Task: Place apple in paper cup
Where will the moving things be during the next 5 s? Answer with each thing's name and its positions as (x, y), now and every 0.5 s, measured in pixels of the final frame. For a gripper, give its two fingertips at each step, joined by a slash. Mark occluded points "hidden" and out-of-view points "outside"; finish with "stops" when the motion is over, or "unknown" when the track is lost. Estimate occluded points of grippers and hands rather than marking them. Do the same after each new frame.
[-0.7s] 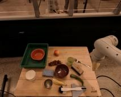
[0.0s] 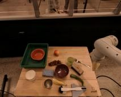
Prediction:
robot's right gripper: (94, 70)/(91, 56) (94, 70)/(91, 56) (94, 69)/(90, 56) (90, 67)/(85, 53) (86, 65)/(81, 52) (82, 63)/(77, 51) (78, 62)/(73, 50) (75, 61)/(70, 49) (73, 59)/(68, 48) (71, 59)/(65, 48) (69, 58)/(63, 47)

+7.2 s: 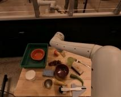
red apple: (57, 53) (57, 53) (57, 53) (57, 53) (57, 53) (56, 53) (55, 54) (53, 55) (52, 55) (51, 56) (50, 56)
robot's right gripper: (64, 57)/(57, 48) (63, 56)/(56, 48) (62, 55)/(55, 47) (62, 56)/(54, 49) (62, 57)/(54, 50) (60, 56)/(55, 52) (57, 53)/(57, 53) (55, 52)/(55, 51) (54, 52)/(53, 51) (52, 52)/(51, 51) (51, 53)/(50, 53)

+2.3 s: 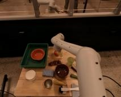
red apple: (57, 53) (55, 54) (54, 54) (53, 55) (51, 56) (50, 56) (49, 57) (48, 57) (46, 58) (45, 59) (44, 60)
robot's right gripper: (61, 57)/(54, 51) (58, 55)/(56, 53) (56, 52)/(56, 52) (54, 52)/(54, 51) (53, 52)/(52, 51) (51, 52)/(51, 52) (50, 54)/(49, 53) (47, 55)/(47, 55) (45, 56)/(44, 56) (43, 57)/(43, 57) (42, 59)/(42, 59)

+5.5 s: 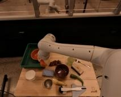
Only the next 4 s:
red apple: (43, 63) (42, 64) (41, 66) (40, 67) (38, 68) (37, 70) (36, 71) (37, 72) (37, 72)
robot's right gripper: (42, 62)/(41, 62) (41, 64)/(40, 64) (39, 66)/(38, 65) (38, 67)/(37, 67) (36, 69)/(35, 68) (34, 70)/(33, 70) (33, 71)/(33, 71) (34, 72)/(33, 72) (33, 72)/(32, 72)

